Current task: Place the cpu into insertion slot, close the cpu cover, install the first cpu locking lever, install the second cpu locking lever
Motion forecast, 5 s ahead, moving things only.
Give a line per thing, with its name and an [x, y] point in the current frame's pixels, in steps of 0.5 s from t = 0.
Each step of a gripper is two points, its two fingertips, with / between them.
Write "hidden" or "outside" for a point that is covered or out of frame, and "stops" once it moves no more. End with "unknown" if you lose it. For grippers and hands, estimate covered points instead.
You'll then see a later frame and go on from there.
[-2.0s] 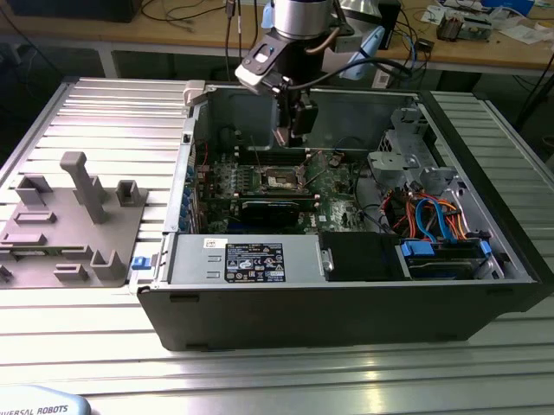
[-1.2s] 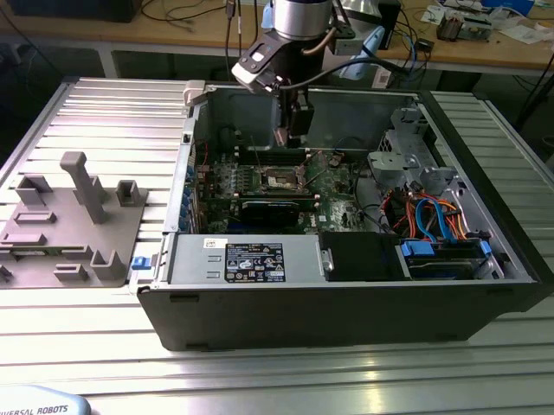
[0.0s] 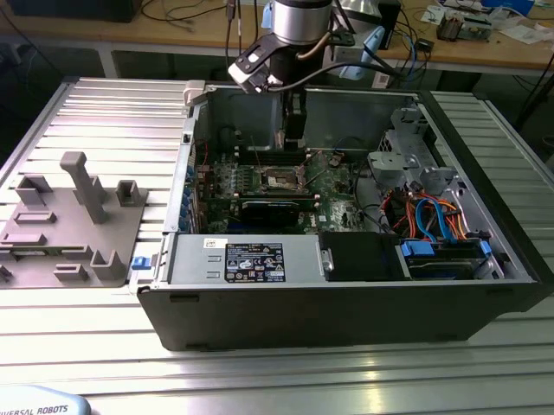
silver square CPU: [288, 140] [288, 142] [288, 144] [288, 146] [288, 148] [288, 149] [288, 150] [288, 150] [288, 153] [288, 155] [288, 157]
gripper: [291, 148]/[289, 132] [291, 150]/[289, 134] [291, 153]/[289, 136] [291, 155]/[289, 139] [290, 157]/[288, 140] [290, 158]/[288, 141] [290, 158]/[288, 142] [290, 159]/[288, 142] [290, 160]/[288, 144] [290, 164]/[288, 148] [290, 166]/[288, 151]

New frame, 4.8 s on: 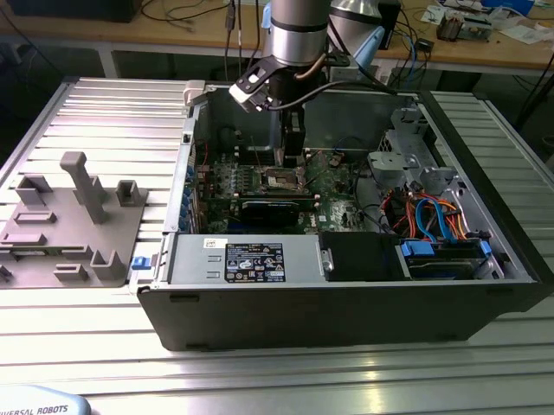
silver square CPU: [288, 156] [288, 158] [287, 160] [286, 162] [286, 164] [285, 165] [285, 167] [285, 169] [284, 171] stops
gripper: [290, 165]/[288, 150] [289, 167]/[287, 152] [289, 168]/[287, 153] [288, 170]/[286, 155] [287, 171]/[285, 156] [287, 174]/[285, 158] [286, 176]/[284, 161] [285, 177]/[284, 162] [285, 180]/[283, 164] stops

